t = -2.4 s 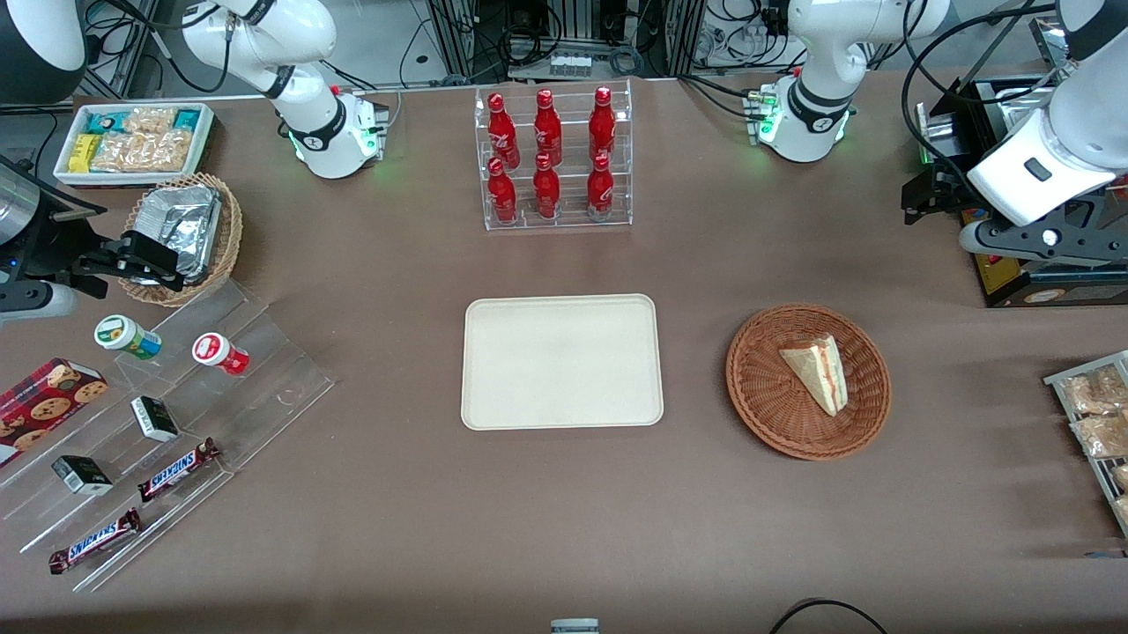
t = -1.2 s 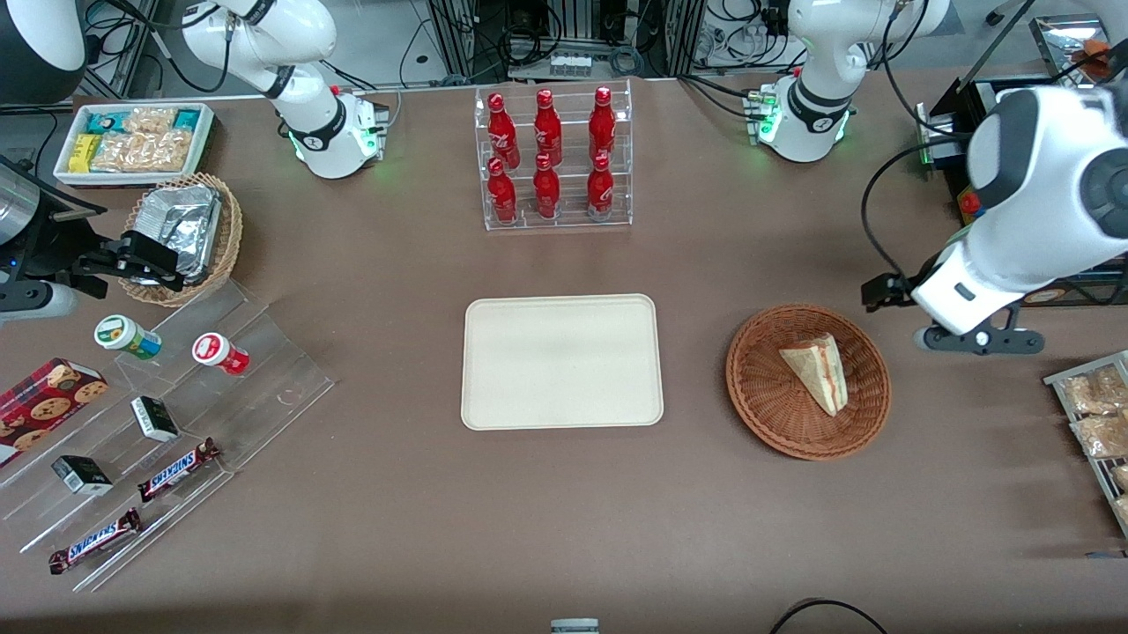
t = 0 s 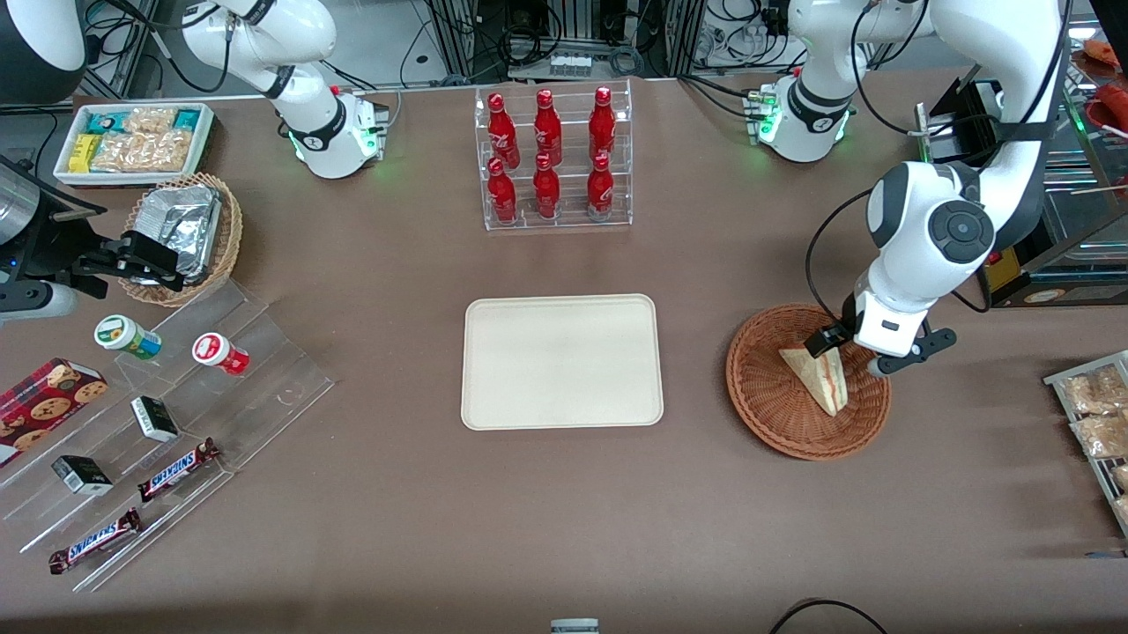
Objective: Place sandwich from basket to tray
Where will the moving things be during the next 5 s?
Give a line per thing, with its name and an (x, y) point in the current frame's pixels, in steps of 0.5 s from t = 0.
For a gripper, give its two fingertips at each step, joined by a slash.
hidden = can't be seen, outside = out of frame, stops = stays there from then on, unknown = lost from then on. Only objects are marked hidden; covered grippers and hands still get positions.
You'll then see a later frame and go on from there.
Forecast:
triangular sandwich: (818, 372) (818, 372) (824, 367) (831, 361) (857, 336) (864, 319) (808, 317) (730, 319) (664, 326) (622, 346) (603, 354)
gripper: (815, 354)/(859, 333) (807, 358)/(848, 338) (807, 363)/(836, 349) (823, 348)/(833, 343) (858, 319)/(866, 315) (881, 294)/(890, 292) (808, 280)/(817, 281) (716, 274)/(725, 275) (658, 292)/(667, 292) (619, 315)/(627, 315) (600, 324)/(608, 324)

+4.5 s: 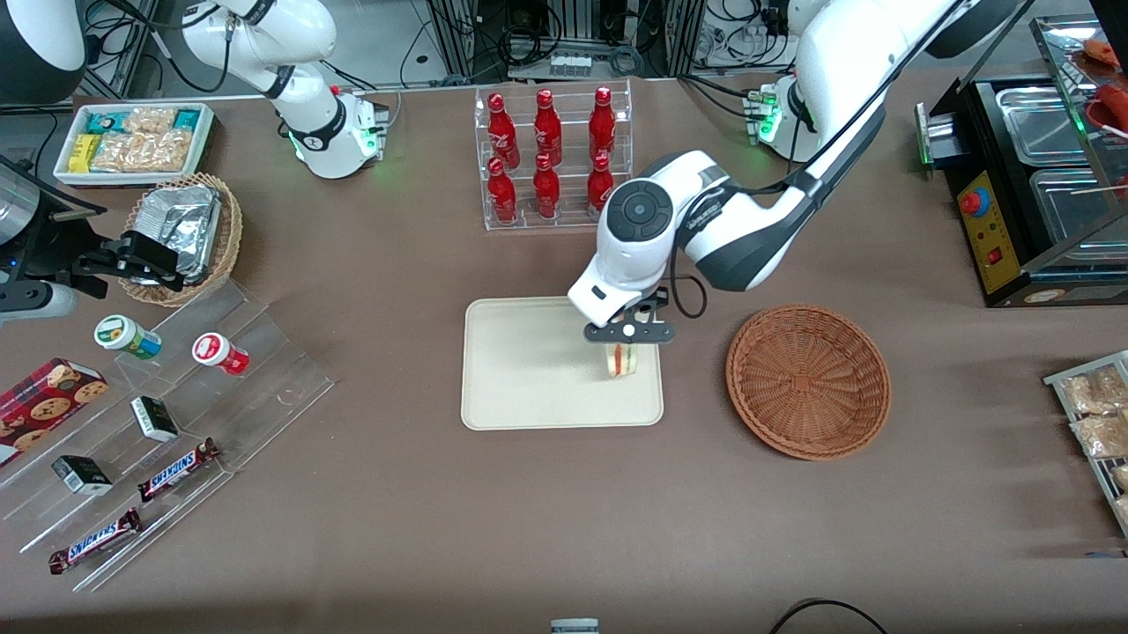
triangular sandwich: (620, 347) (602, 354) (600, 358) (598, 363) stops
gripper: (618, 315)/(626, 315) (599, 324)/(607, 324) (597, 330)/(605, 330) (599, 339)/(607, 340) (600, 345)/(607, 345) (597, 353)/(609, 354) (580, 357)/(624, 355) (587, 353)/(639, 344) (595, 335)/(652, 323) (632, 306)/(695, 298) (727, 314)/(796, 314)

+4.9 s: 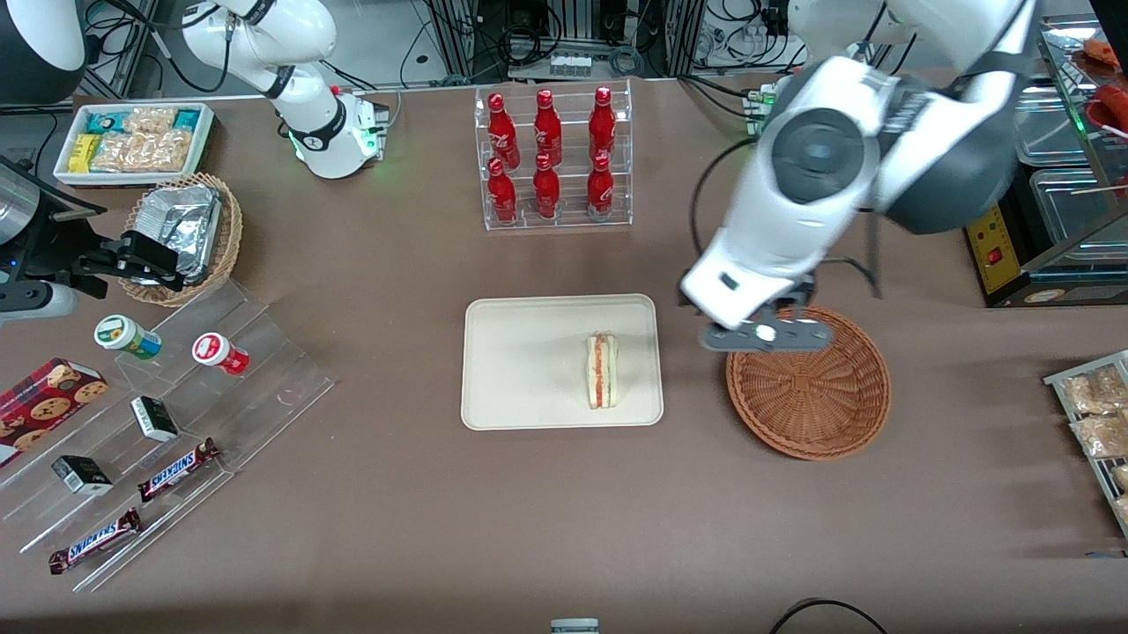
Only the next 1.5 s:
gripper: (703, 311)/(772, 310) (807, 317)/(879, 323) (862, 280)/(939, 284) (902, 213)/(984, 212)

